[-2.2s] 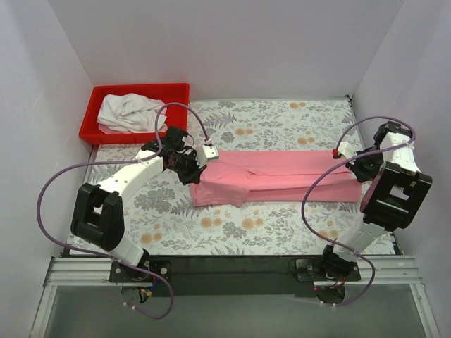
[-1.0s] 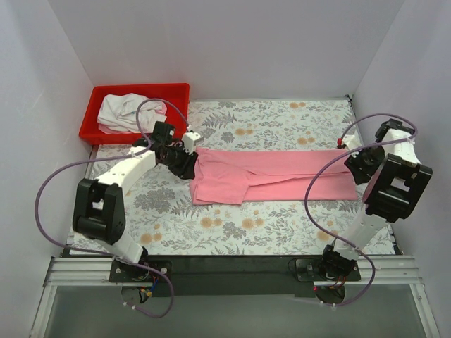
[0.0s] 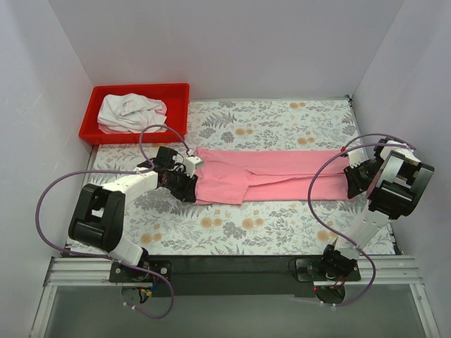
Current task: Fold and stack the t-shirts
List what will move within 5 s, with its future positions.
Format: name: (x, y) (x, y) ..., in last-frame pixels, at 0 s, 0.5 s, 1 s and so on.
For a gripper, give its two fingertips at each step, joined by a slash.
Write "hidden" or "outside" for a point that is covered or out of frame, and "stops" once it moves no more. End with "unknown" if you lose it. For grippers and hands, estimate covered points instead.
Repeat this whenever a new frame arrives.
robot's left gripper: (193, 198)/(196, 201) (193, 192)/(194, 193) (192, 195)/(192, 195) (194, 183)/(198, 186) (198, 197)/(204, 198) (198, 198)/(204, 198) (198, 198)/(205, 198) (196, 195)/(203, 194) (198, 195)/(203, 195) (203, 191)/(204, 191) (211, 165)/(212, 165)
robot's right gripper: (349, 197)/(351, 196) (351, 198)/(351, 198) (353, 198)/(355, 197) (337, 168)/(343, 164) (253, 197)/(258, 194) (238, 202)/(245, 201) (234, 203)/(239, 202) (236, 203)/(236, 203) (236, 203)/(236, 203) (236, 200)/(236, 200) (239, 181)/(239, 181)

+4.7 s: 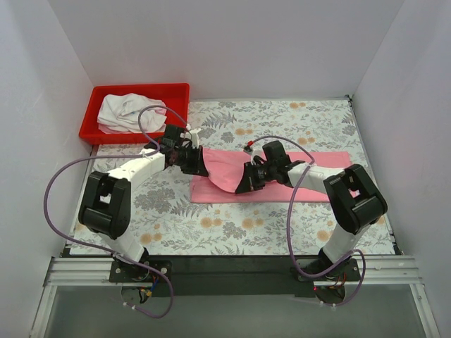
pink t-shirt: (272, 177) (272, 177) (272, 177) (272, 177) (272, 177) (275, 167) (278, 154) (275, 155) (257, 174) (250, 182) (250, 182)
robot's left gripper: (207, 175)/(209, 175) (210, 165)/(211, 165) (209, 164)/(212, 163) (204, 149)/(208, 149) (207, 187)/(214, 189) (207, 176)/(214, 179) (202, 126)/(211, 129) (206, 123)/(216, 126) (203, 141)/(212, 143) (211, 150)/(218, 152) (217, 159)/(223, 160)
robot's right gripper: (236, 191)/(236, 191) (240, 181)/(240, 181) (240, 178)/(242, 178) (260, 152)/(264, 153) (302, 165)/(307, 162) (328, 180)/(333, 177) (327, 179)/(331, 175) (313, 191)/(314, 189) (255, 234)/(254, 230) (263, 202)/(264, 200) (262, 151)/(262, 151)

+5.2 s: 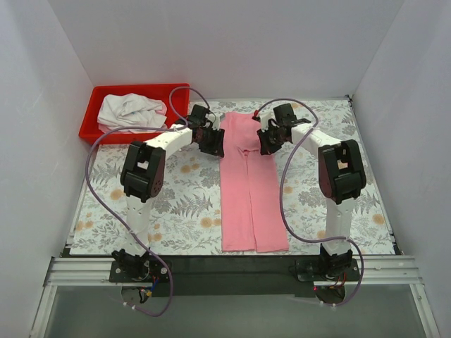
pink t-shirt: (250, 182) (251, 178) (251, 174) (251, 172) (251, 172) (251, 172) (250, 172) (248, 175) (245, 170) (244, 162) (244, 155)
robot's left gripper: (218, 155)/(224, 156) (219, 143)/(224, 143) (213, 126)/(226, 129) (213, 130)/(226, 148) (228, 223)/(230, 240) (235, 225)/(236, 241) (235, 231)/(235, 239) (232, 235)/(232, 237) (231, 222)/(231, 224) (226, 188)/(226, 189) (226, 156)/(227, 158)
robot's right gripper: (262, 153)/(262, 153) (261, 144)/(261, 144) (259, 131)/(267, 125) (276, 143)/(286, 121) (285, 233)/(282, 221) (284, 237)/(280, 226) (282, 237)/(279, 230) (273, 231)/(273, 231) (271, 229)/(271, 229) (268, 190)/(268, 190) (266, 163)/(266, 163)

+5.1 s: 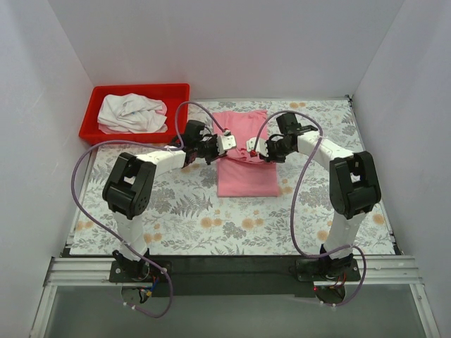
pink t-shirt: (244, 154) (242, 151) (241, 149) (241, 148) (240, 147) (240, 147) (240, 147) (240, 139) (238, 179) (241, 197) (241, 199)
robot's left gripper: (226, 154)/(226, 156) (223, 148)/(224, 150) (220, 143)/(221, 145) (214, 137)/(218, 146) (213, 161)/(216, 171) (217, 175)/(218, 186) (218, 181)/(218, 183) (223, 159)/(223, 160) (219, 200)/(219, 202) (212, 220)/(211, 222) (211, 190)/(211, 192)
robot's right gripper: (265, 161)/(265, 161) (262, 155)/(262, 155) (259, 147)/(259, 147) (260, 146)/(261, 136) (257, 179)/(256, 171) (259, 189)/(259, 183) (258, 184)/(258, 184) (265, 162)/(265, 162) (270, 207)/(270, 207) (270, 219)/(270, 219) (268, 196)/(268, 196)

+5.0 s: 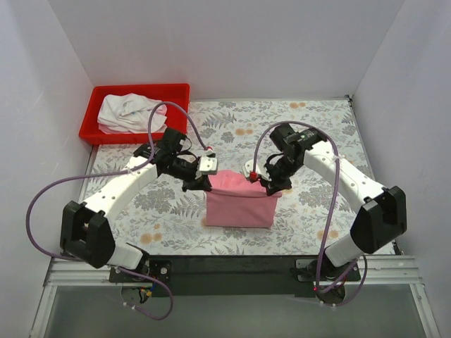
pink t-shirt: (241, 199) (240, 194) (240, 191) (240, 187) (240, 187) (240, 187) (240, 187) (237, 185) (234, 181) (173, 184) (135, 185)
robot's left gripper: (211, 189)/(211, 190) (209, 174)/(209, 175) (212, 169)/(212, 170) (212, 163)/(212, 167) (209, 155)/(214, 160) (227, 203)/(232, 201) (213, 201)/(218, 196) (233, 182)/(248, 187) (223, 182)/(239, 189) (161, 187)/(177, 192) (121, 189)/(135, 193)
robot's right gripper: (268, 195)/(268, 195) (262, 176)/(262, 176) (264, 173)/(264, 173) (266, 164)/(265, 160) (264, 159)/(268, 153) (247, 204)/(250, 205) (256, 207)/(259, 209) (284, 185)/(297, 179) (289, 188)/(304, 181) (292, 183)/(308, 175) (293, 184)/(309, 175)

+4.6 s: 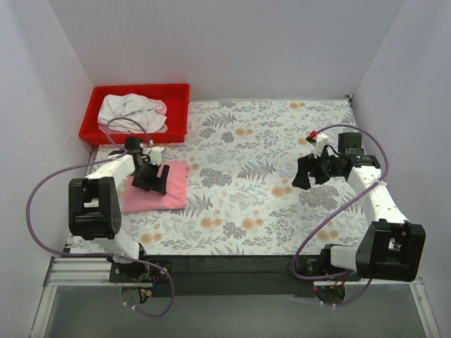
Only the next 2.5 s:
pink t-shirt: (156, 187) (127, 184) (121, 183) stops
robot's left gripper: (149, 190)/(165, 194) (119, 188)/(133, 192) (112, 187)/(126, 192) (100, 164)/(117, 169) (156, 132)/(176, 139) (177, 173)/(197, 178)
robot's right gripper: (293, 183)/(309, 175) (294, 184)/(310, 176) (294, 185)/(310, 177) (293, 180)/(308, 171) (297, 175)/(314, 165) (300, 190)/(319, 181)

